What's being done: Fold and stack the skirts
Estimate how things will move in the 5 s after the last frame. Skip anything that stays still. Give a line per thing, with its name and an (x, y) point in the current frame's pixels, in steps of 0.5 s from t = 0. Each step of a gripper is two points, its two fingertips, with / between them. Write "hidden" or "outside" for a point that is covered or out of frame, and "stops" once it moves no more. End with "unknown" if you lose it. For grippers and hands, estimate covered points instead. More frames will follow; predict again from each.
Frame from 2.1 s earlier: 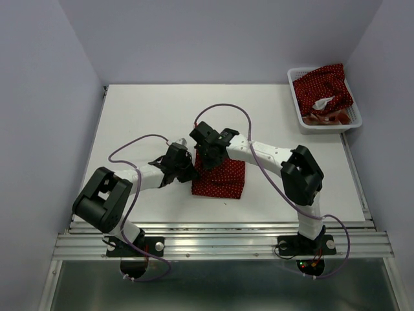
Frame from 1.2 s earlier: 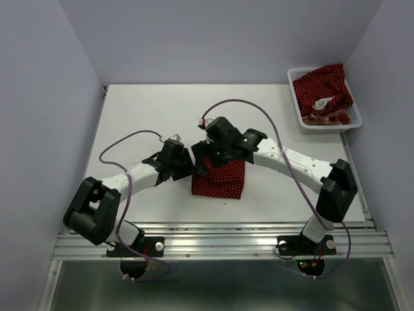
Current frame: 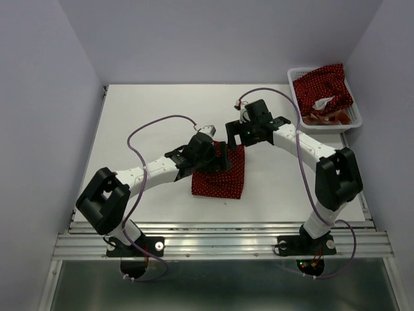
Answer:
red polka-dot skirt: (219, 172) (218, 171) (214, 169) (209, 167) (205, 166) (202, 166) (200, 167) (199, 166) (193, 158) (183, 145) (158, 125)
robot's left gripper: (212, 166)/(231, 165) (204, 174)/(222, 172) (202, 174)/(220, 171) (194, 163)/(211, 159) (197, 149)/(215, 148) (191, 139)/(209, 138) (175, 147)/(194, 149) (170, 156)/(188, 156) (178, 155)/(179, 155) (167, 138)/(167, 138) (132, 115)/(133, 115)
robot's right gripper: (228, 147)/(245, 141) (218, 150)/(233, 143) (210, 149)/(224, 141) (218, 147)/(236, 141) (219, 164)/(238, 162) (222, 150)/(243, 147) (226, 146)/(247, 143) (227, 150)/(249, 146) (230, 149)/(252, 145) (240, 144)/(261, 142) (246, 141)/(268, 140)

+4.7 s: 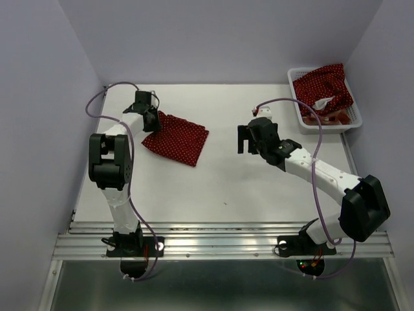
red polka-dot skirt: (176, 139) (148, 118) (141, 113) (138, 113) stops
red polka-dot skirt with white lining: (323, 91) (323, 91) (323, 91) (323, 91) (323, 91) (323, 91) (323, 91) (323, 92) (324, 93) (302, 88) (262, 82)
robot's left gripper: (157, 129)/(157, 129) (126, 111)/(126, 111) (119, 106)/(120, 106) (109, 108)/(124, 104) (102, 76)/(123, 66) (163, 122)/(182, 118) (163, 123)/(183, 118) (164, 125)/(183, 121) (164, 126)/(184, 122) (165, 124)/(184, 120) (164, 122)/(184, 118)
robot's right gripper: (241, 143)/(263, 141) (248, 140)/(270, 139) (250, 141)/(272, 139) (249, 140)/(271, 139) (277, 112)/(299, 117) (311, 84)/(331, 90) (318, 89)/(336, 95) (324, 96)/(342, 100) (331, 104)/(331, 104) (347, 56)/(347, 56) (332, 26)/(332, 26)

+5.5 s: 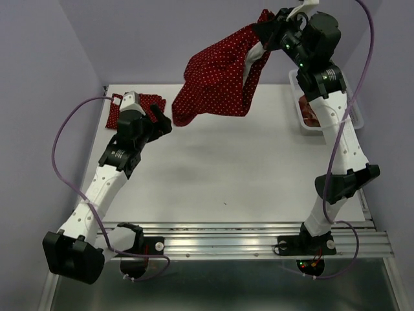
red polka-dot skirt with white lining: (221, 77) (222, 147) (226, 159) (226, 159) (226, 159) (226, 159) (226, 159) (223, 152) (215, 144) (208, 129) (205, 100)
robot's left gripper: (149, 128)/(169, 120) (145, 150)/(163, 139) (151, 178)/(168, 166) (159, 185)/(175, 174) (173, 177)/(173, 177) (172, 179)/(172, 179) (172, 180)/(172, 180) (174, 178)/(174, 178) (155, 101)/(155, 101) (147, 83)/(147, 83) (144, 58)/(144, 58)
robot's right gripper: (257, 23)/(257, 23) (253, 126)/(273, 127) (262, 147)/(283, 152) (258, 185)/(276, 191) (251, 201)/(270, 207) (248, 205)/(261, 209) (248, 199)/(260, 204) (261, 196)/(261, 196) (278, 128)/(278, 128) (258, 109)/(258, 109) (267, 73)/(267, 73)

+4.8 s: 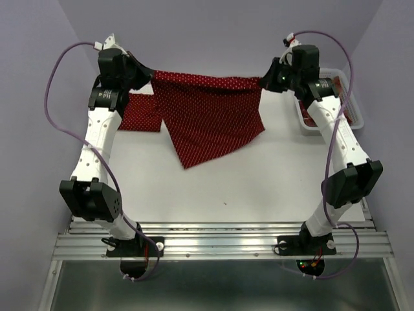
red polka-dot skirt with white lining: (207, 113) (206, 98) (219, 156) (219, 156) (219, 156) (219, 156) (217, 154) (213, 149) (213, 148) (212, 149) (208, 151)
robot's left gripper: (151, 70)/(151, 70) (159, 118)/(159, 118) (148, 162)/(164, 150) (153, 180)/(168, 167) (168, 189)/(183, 177) (166, 198)/(180, 183) (169, 183)/(169, 183) (155, 172)/(155, 172) (154, 169)/(154, 169) (155, 169)/(155, 169) (150, 165)/(150, 165)
robot's right gripper: (260, 82)/(260, 82) (263, 126)/(263, 126) (263, 166)/(282, 168) (243, 186)/(262, 181) (241, 170)/(262, 167) (232, 174)/(251, 168) (233, 178)/(251, 171) (225, 196)/(241, 183) (227, 203)/(240, 186) (227, 204)/(233, 195) (225, 206)/(225, 206)

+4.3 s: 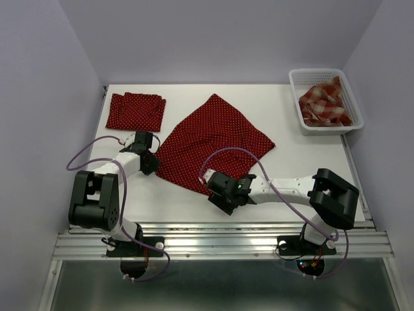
red polka-dot skirt with white lining: (213, 148) (209, 150) (206, 153) (204, 154) (210, 149) (214, 147) stops
robot's left gripper: (155, 169)/(155, 169) (153, 167)/(153, 167) (141, 161)/(141, 161) (154, 130)/(154, 130) (179, 105)/(179, 105) (197, 101)/(197, 101) (202, 107)/(202, 107) (203, 110)/(207, 108) (195, 110)/(213, 104) (188, 123)/(206, 117) (185, 131)/(203, 125)
robot's right gripper: (227, 206)/(235, 193) (229, 202)/(229, 202) (222, 208)/(222, 208) (236, 185)/(236, 185) (251, 168)/(251, 168) (258, 165)/(258, 165) (259, 164)/(259, 164) (261, 165)/(265, 165) (248, 149)/(268, 148) (240, 163)/(257, 163) (242, 161)/(260, 163)

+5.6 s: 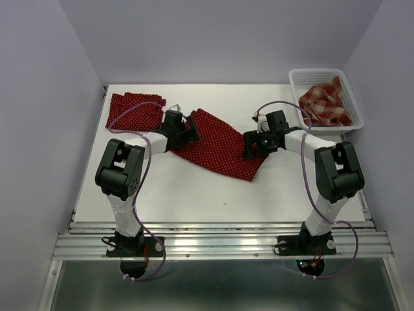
red polka-dot skirt with white lining: (219, 145) (226, 159) (226, 163) (226, 165) (226, 165) (226, 165) (231, 165) (235, 163) (237, 162) (232, 164) (230, 168)
robot's left gripper: (183, 145)/(200, 138) (192, 173)/(208, 164) (187, 174)/(205, 165) (169, 165)/(187, 155) (178, 166)/(195, 158) (183, 163)/(200, 156) (182, 165)/(199, 158) (188, 165)/(206, 160) (202, 167)/(202, 167) (205, 166)/(205, 166) (207, 166)/(207, 166)
robot's right gripper: (243, 156)/(259, 152) (249, 141)/(267, 137) (265, 142)/(285, 145) (265, 154)/(283, 158) (265, 159)/(277, 162) (266, 161)/(268, 162) (272, 160)/(272, 160) (277, 148)/(277, 148) (272, 139)/(272, 139) (248, 145)/(248, 145) (230, 154)/(230, 154)

